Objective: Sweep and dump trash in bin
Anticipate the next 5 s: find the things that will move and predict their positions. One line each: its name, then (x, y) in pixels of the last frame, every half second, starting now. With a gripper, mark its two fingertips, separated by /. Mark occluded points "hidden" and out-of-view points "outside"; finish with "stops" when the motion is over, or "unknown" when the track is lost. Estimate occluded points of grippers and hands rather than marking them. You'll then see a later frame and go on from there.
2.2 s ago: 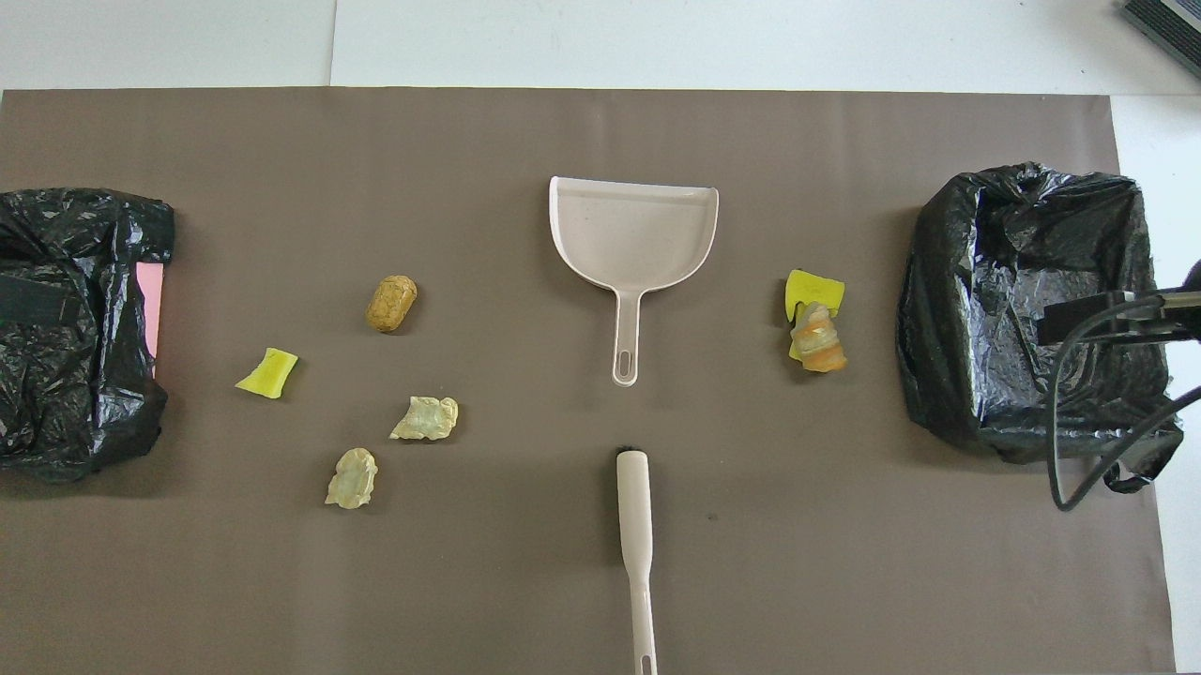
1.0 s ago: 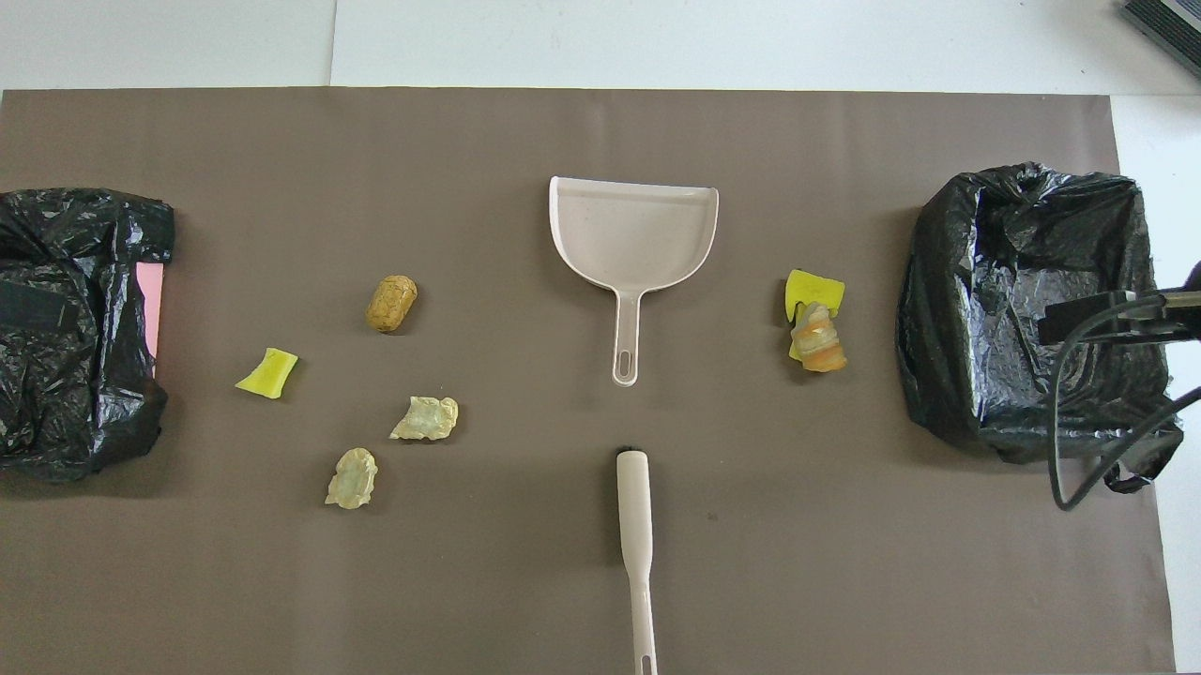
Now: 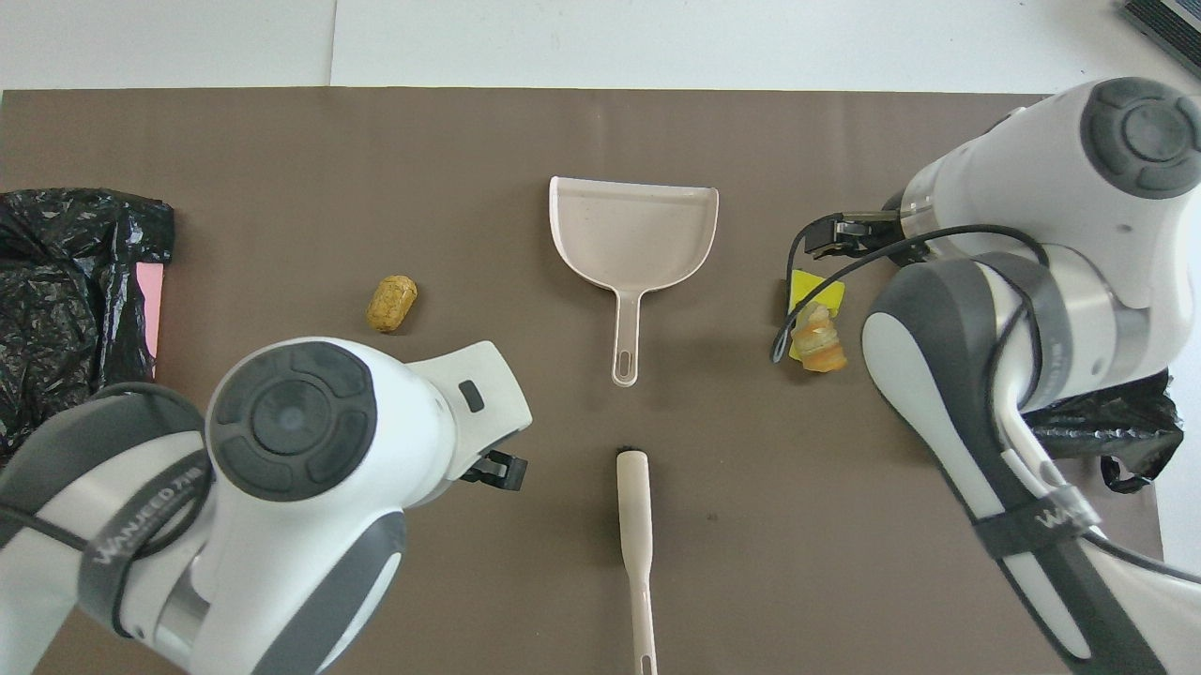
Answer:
beige dustpan: (632, 255) (632, 255) (632, 255) (632, 255) (632, 255) (642, 237) (666, 207) (715, 254) (700, 327) (634, 365) (606, 385)
beige hand brush: (636, 559) (636, 559) (636, 559) (636, 559) (636, 559) (619, 553) (575, 535) (423, 451) (293, 398) (225, 402) (255, 438)
robot's left gripper: (493, 465)/(407, 439) (615, 546)/(537, 525) (663, 604)/(591, 589) (666, 616)/(604, 603) (667, 637)/(617, 626) (652, 650)/(631, 645) (572, 625)/(549, 622) (430, 524)/(405, 526) (308, 464)/(284, 470) (237, 469)/(213, 476) (262, 508)/(238, 514)
robot's right gripper: (903, 254)/(821, 250) (789, 275)/(718, 259) (693, 306)/(624, 288) (664, 321)/(596, 307) (662, 332)/(595, 324) (647, 330)/(624, 328) (712, 291)/(689, 297) (827, 330)/(807, 348) (831, 360)/(823, 385) (738, 389)/(732, 413) (706, 404)/(700, 428)

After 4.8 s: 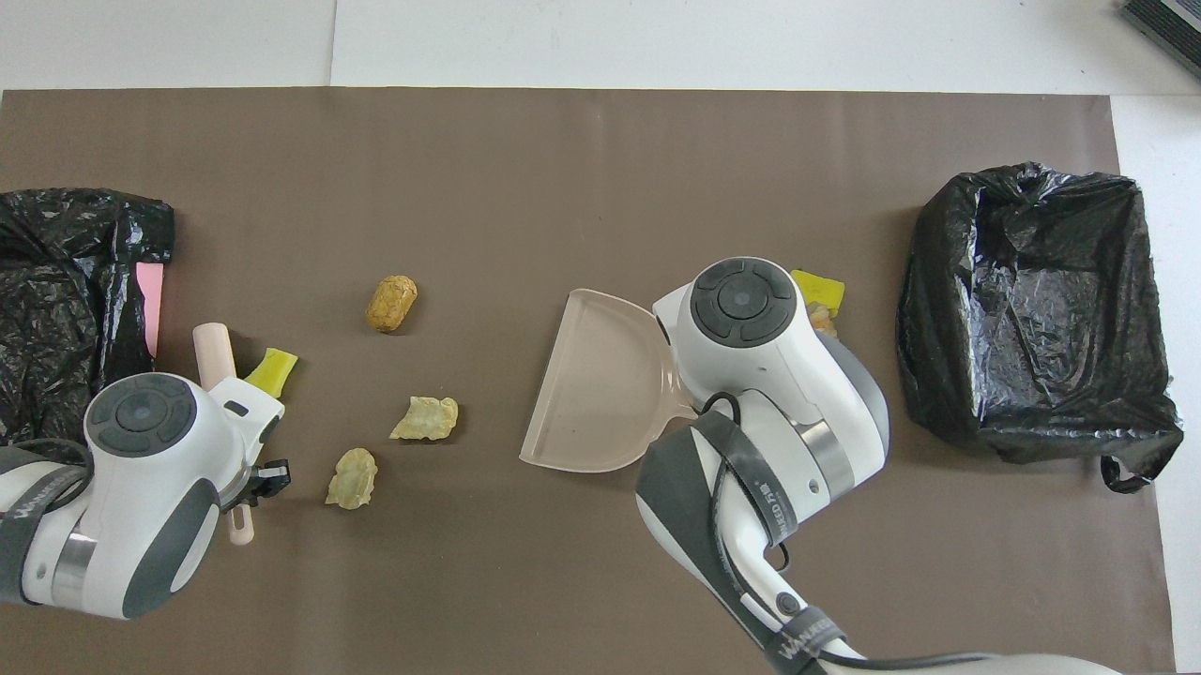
beige dustpan: (616, 383) (588, 390) stops
beige hand brush: (225, 431) (312, 452) (359, 439) (335, 492) (307, 518) (326, 544) (360, 521) (421, 460) (468, 469) (480, 441) (424, 377)
small yellow sponge wedge: (268, 373) (337, 371) (397, 362) (396, 364) (396, 364) (396, 364) (399, 361) (428, 333) stops
pale tapered bread scrap: (426, 418) (426, 418) (426, 418) (426, 418) (426, 418) (426, 418) (433, 416) (506, 389) (549, 381) (588, 382) (608, 383)
pale oval bread scrap: (351, 478) (351, 478) hidden hidden hidden (372, 478) hidden (463, 398) (519, 400) (561, 410) (582, 414)
robot's left gripper: (246, 500)/(222, 506) (329, 523)/(307, 527) (375, 513)/(353, 515) (367, 562)/(343, 570) (351, 593)/(329, 608) (404, 592)/(386, 610) (421, 544)/(402, 557) (434, 531)/(412, 533) (488, 553)/(468, 548) (511, 547)/(491, 539) (397, 453)/(376, 446)
robot's right gripper: (723, 403)/(716, 427) (686, 410)/(680, 433) stops

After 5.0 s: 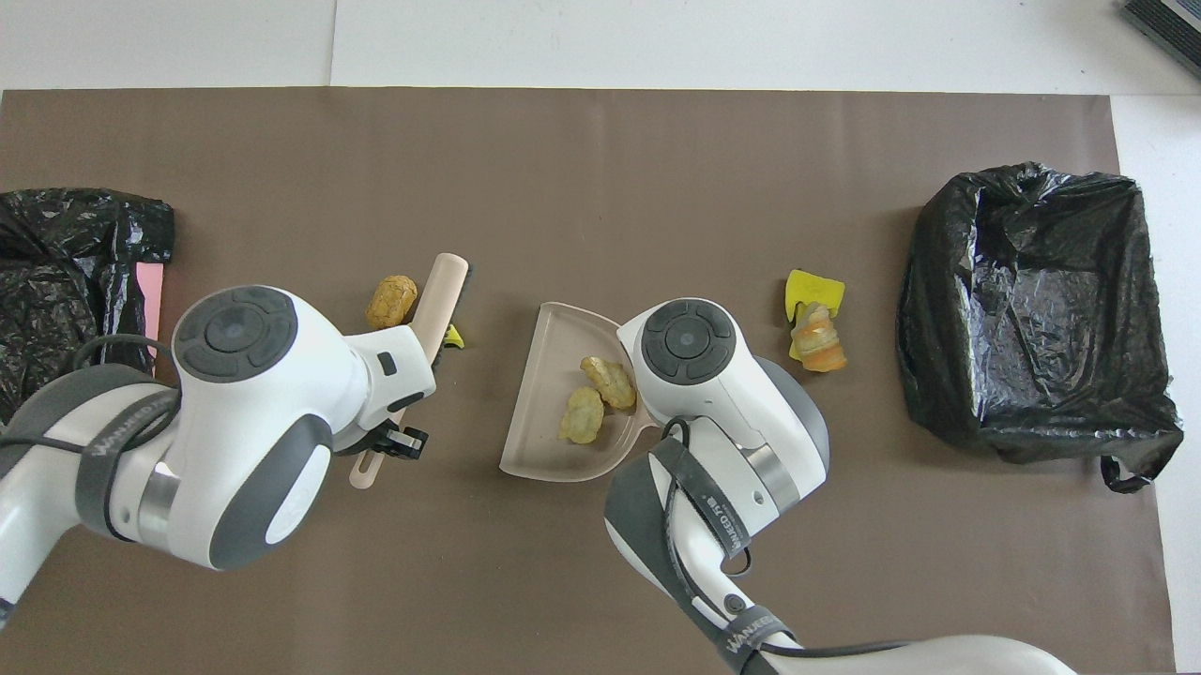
beige dustpan: (589, 392) (589, 392) (589, 392) (589, 392) (589, 392) (589, 392) (619, 383) (724, 351) (898, 313) (1081, 309) (1151, 317)
beige hand brush: (413, 367) (324, 291) (301, 313) (366, 388) (404, 414) (493, 447) (468, 440) (473, 449) (512, 491) (546, 554) (558, 576)
golden-brown oval nugget: (390, 302) (390, 302) (390, 302) (441, 346) (475, 367) (547, 396) (574, 386) (675, 352) (840, 315) (1013, 314) (1023, 312)
small yellow sponge wedge: (432, 330) (432, 330) (432, 330) (474, 359) (507, 378) (579, 407) (609, 399) (711, 371) (878, 336) (1054, 333) (1060, 361)
pale tapered bread scrap: (608, 383) (608, 383) (608, 383) (608, 383) (608, 383) (610, 379) (640, 369) (751, 342) (925, 308) (1099, 298) (1100, 319)
pale oval bread scrap: (582, 414) (582, 414) (582, 414) (582, 414) (582, 414) (603, 429) (632, 423) (736, 400) (907, 368) (1090, 358) (1105, 379)
robot's left gripper: (387, 443)/(366, 436) (285, 359)/(265, 351) (264, 383)/(247, 373) (327, 458)/(311, 446) (449, 513)/(431, 504) (482, 523)/(462, 516) (460, 512)/(439, 510) (465, 513)/(444, 512) (538, 579)/(517, 580) (571, 663)/(550, 664) (583, 657)/(542, 662)
robot's right gripper: (690, 412)/(685, 434) (690, 411)/(685, 434) (690, 411)/(685, 434) (690, 411)/(685, 434) (690, 411)/(685, 434) (690, 412)/(685, 434) (705, 408)/(699, 431) (825, 394)/(815, 419) (1052, 359)/(1042, 385) outside outside

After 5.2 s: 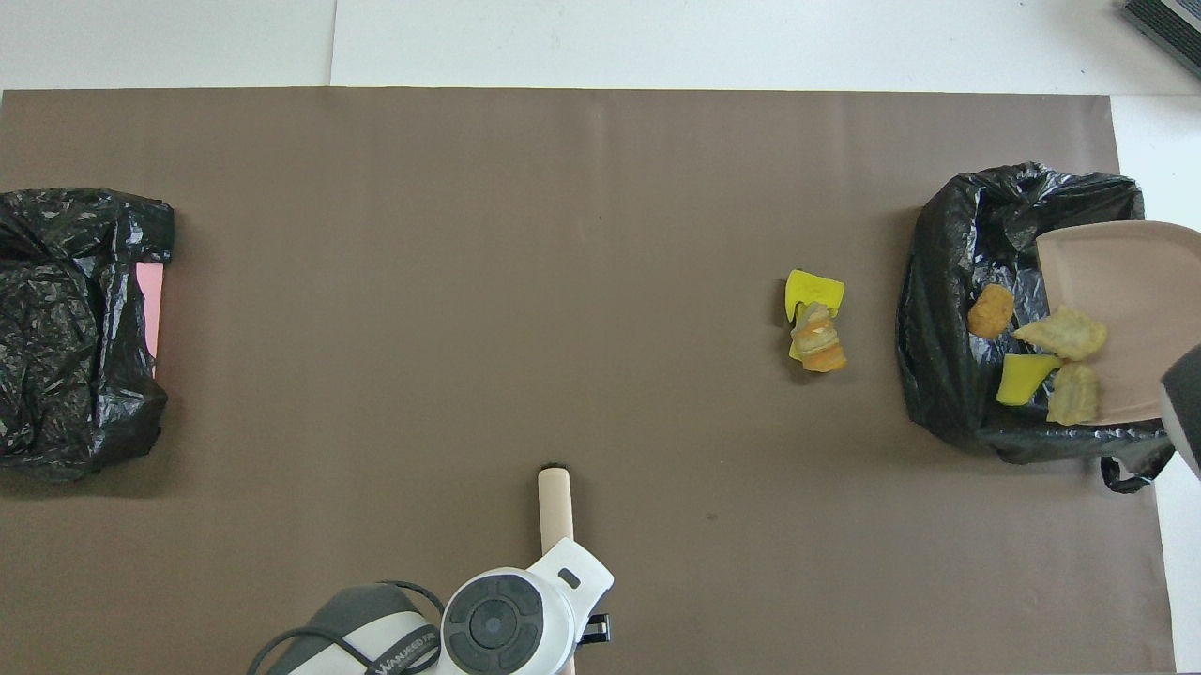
beige dustpan: (1152, 323) (1171, 323) (1161, 266) (1092, 219) (851, 200) (672, 206) (564, 220) (549, 239) stops
robot's left gripper: (585, 634)/(524, 641) (549, 482)/(471, 478) (418, 333)/(326, 314) (203, 290)/(92, 256) (100, 331)/outside (95, 345)/outside (95, 346)/outside (87, 352)/outside (90, 338)/outside (198, 286)/(90, 255) (394, 247)/(306, 223)
robot's right gripper: outside outside outside (1136, 268)/(1111, 294) (856, 297)/(829, 306) (668, 302)/(643, 303) (577, 305)/(554, 305) (553, 319)/(527, 316) (587, 338)/(515, 332) (609, 436)/(532, 436) (596, 584)/(520, 594)

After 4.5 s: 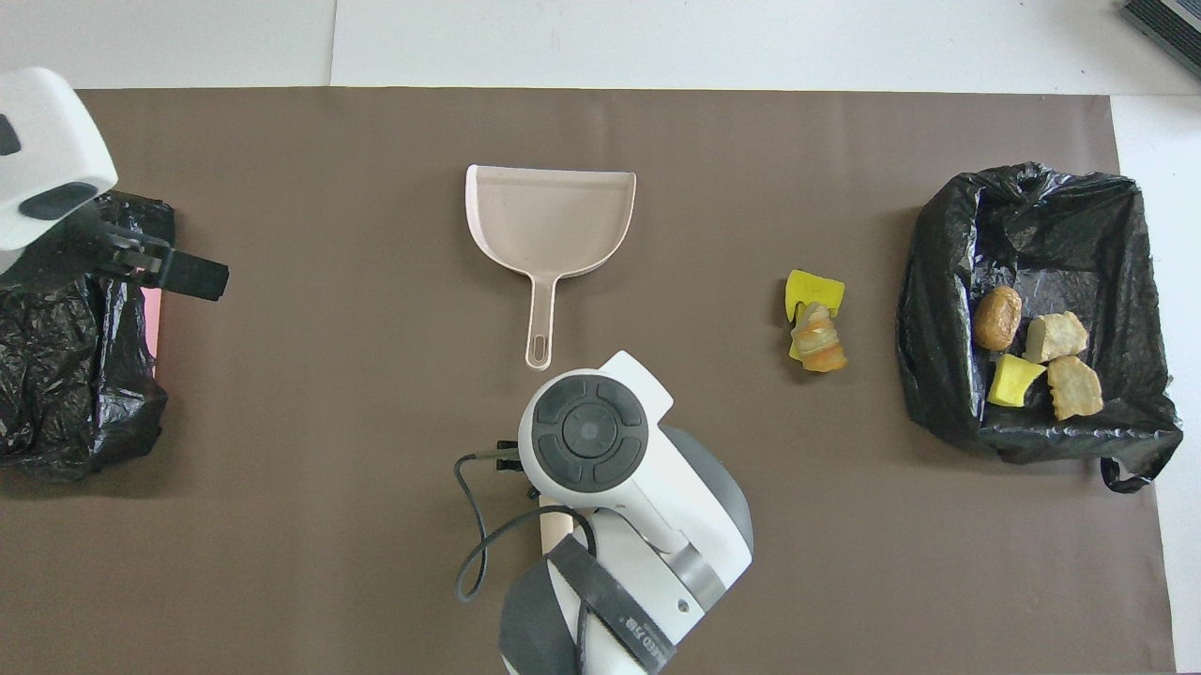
beige dustpan: (550, 244) (550, 244) (550, 244) (550, 244) (550, 244) (551, 227) (552, 214) (544, 228) (551, 269) (571, 325) (567, 333)
beige hand brush: (557, 576) (557, 576) (557, 576) (557, 576) (557, 576) (565, 571) (570, 568) (623, 540) (752, 468) (893, 384) (821, 392)
notched yellow sponge piece: (813, 294) (813, 294) (813, 294) (813, 294) (813, 294) (813, 294) (813, 294) (813, 294) (813, 294) (807, 294) (757, 293)
orange-brown pastry piece: (816, 339) (816, 339) (816, 339) (816, 339) (816, 339) (816, 339) (816, 339) (816, 339) (816, 339) (814, 340) (768, 341)
yellow and green sponge piece: (807, 337) (807, 337) (807, 337) (807, 337) (807, 337) (807, 337) (807, 337) (807, 337) (807, 337) (806, 338) (762, 339)
robot's left gripper: (213, 281)/(107, 251) (408, 247)/(321, 223) (541, 252)/(467, 240) (574, 300)/(507, 288) (567, 306)/(521, 298) (545, 291)/(522, 285) (496, 282)/(477, 266) (468, 297)/(459, 275) (490, 332)/(484, 309) (492, 356)/(487, 333) (486, 364)/(482, 340)
robot's right gripper: (609, 449)/(531, 450) (596, 590)/(519, 601) (607, 637)/(534, 650) (605, 656)/(537, 670) (599, 647)/(537, 659) (584, 642)/(560, 646) (607, 618)/(587, 621) (729, 549)/(708, 552) (873, 446)/(850, 448) (925, 430)/(904, 435) (852, 433)/(833, 437)

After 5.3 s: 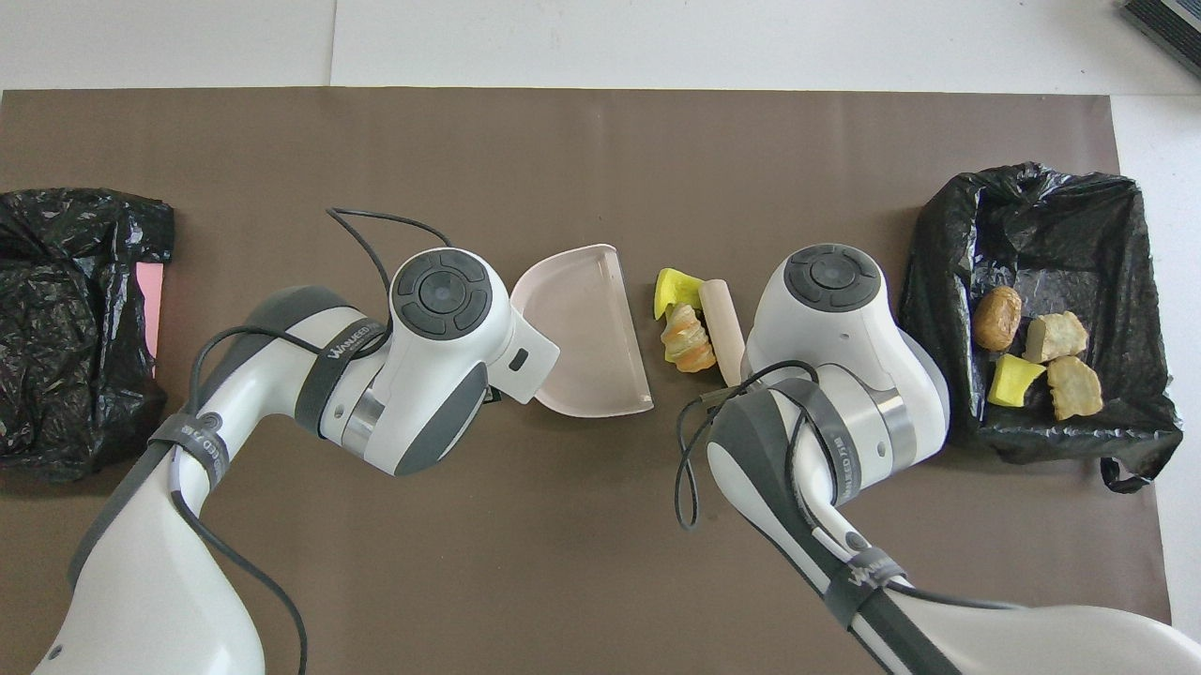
beige dustpan: (565, 334) (563, 332) (559, 330) (535, 323) (357, 266) (111, 250) (6, 297) hidden hidden hidden hidden
beige hand brush: (736, 390) (630, 396) (616, 377) (670, 393) (607, 519) (622, 549) (620, 559) stops
notched yellow sponge piece: (677, 291) (568, 292) (554, 289) (541, 285) (356, 225) (106, 209) hidden hidden (11, 388) (8, 388) (6, 399)
orange-brown pastry piece: (687, 339) (577, 350) (552, 345) (515, 341) (310, 289) hidden hidden hidden hidden (21, 354) (47, 347)
yellow and green sponge piece: (683, 339) (573, 350) (559, 345) (534, 340) (341, 289) (101, 293) hidden hidden hidden (2, 334) hidden
robot's left gripper: (485, 365)/(480, 342) (481, 363)/(476, 340) (469, 356)/(465, 332) (424, 332)/(421, 308) (222, 299)/(218, 271) outside outside outside outside outside outside
robot's right gripper: (764, 432)/(746, 436) (649, 451)/(630, 452) (662, 431)/(642, 432) (669, 494)/(645, 494) (617, 578)/(596, 577) (631, 610)/(610, 611) (635, 621)/(614, 621) (659, 558)/(587, 559) (720, 431)/(643, 425) (810, 354)/(727, 349) (939, 318)/(844, 313)

